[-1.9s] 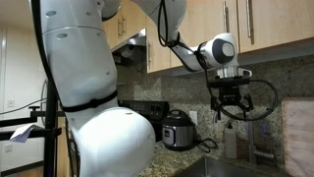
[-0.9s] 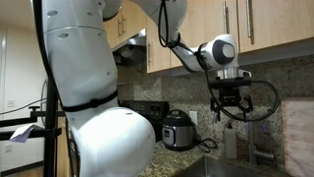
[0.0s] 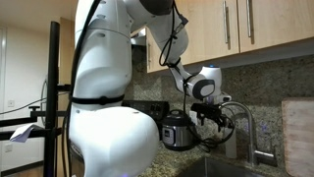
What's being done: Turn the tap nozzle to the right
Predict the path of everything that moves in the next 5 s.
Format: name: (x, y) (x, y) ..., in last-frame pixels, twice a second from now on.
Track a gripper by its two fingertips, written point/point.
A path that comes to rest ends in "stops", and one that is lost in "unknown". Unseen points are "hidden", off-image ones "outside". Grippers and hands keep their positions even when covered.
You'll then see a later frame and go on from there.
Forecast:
gripper: (219, 131)/(203, 125) (216, 119)/(204, 113) (236, 124)/(223, 117) (235, 124)/(223, 118) (247, 137)/(236, 127) (227, 146)/(216, 137) (218, 136)/(206, 131) (208, 108)/(196, 107) (209, 102)/(197, 101) (214, 109)/(201, 109) (212, 111)/(199, 110)

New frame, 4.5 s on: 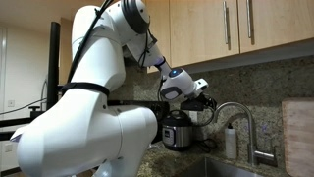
gripper: (214, 109)/(201, 108) (212, 112)/(199, 111) (216, 108)/(204, 107) (218, 107)/(207, 107) (218, 107)/(208, 107) (218, 111)/(207, 110) (223, 116)/(212, 113) (222, 119)/(211, 116) (226, 119)/(215, 116) (227, 121)/(216, 119) (229, 121)/(219, 118)

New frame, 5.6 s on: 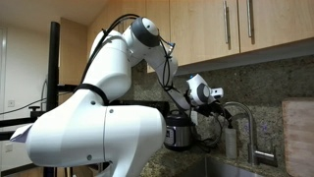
curved steel tap spout: (238, 121) (239, 121) (241, 121) (245, 122) (247, 122) (250, 122) (252, 122) (254, 123) (257, 123) (259, 123) (260, 123)
gripper: (230, 121)/(220, 117) (232, 123)/(222, 117) (241, 124)/(231, 117) (252, 127)/(240, 120) (258, 131)/(244, 122) (263, 132)/(248, 124) (262, 135)/(246, 126) (267, 135)/(250, 126) (285, 132)/(264, 124) (301, 129)/(276, 123) (304, 126)/(277, 120)

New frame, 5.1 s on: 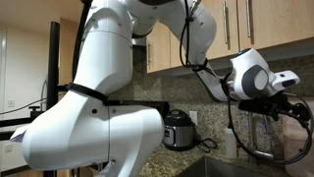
curved steel tap spout: (260, 123) (260, 123) (260, 123) (260, 123) (260, 123) (260, 123) (260, 123) (262, 123) (267, 123) (270, 122) (270, 122)
gripper: (305, 126)/(278, 120) (305, 130)/(278, 123) (289, 129)/(265, 124) (271, 124)/(250, 121) (275, 119)/(254, 118) (284, 117)/(261, 116) (286, 118)/(263, 118) (291, 122)/(268, 122) outside/(290, 123) outside/(296, 123) outside/(295, 124)

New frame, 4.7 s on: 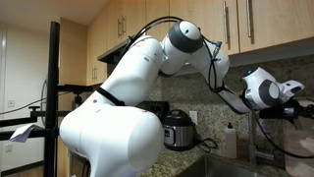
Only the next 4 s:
gripper: outside/(297, 124) outside/(291, 125) outside/(293, 123) (310, 129)/(280, 124) outside/(281, 128) (309, 132)/(272, 128) (281, 123)/(250, 121) (261, 116)/(234, 114) (247, 111)/(223, 109)

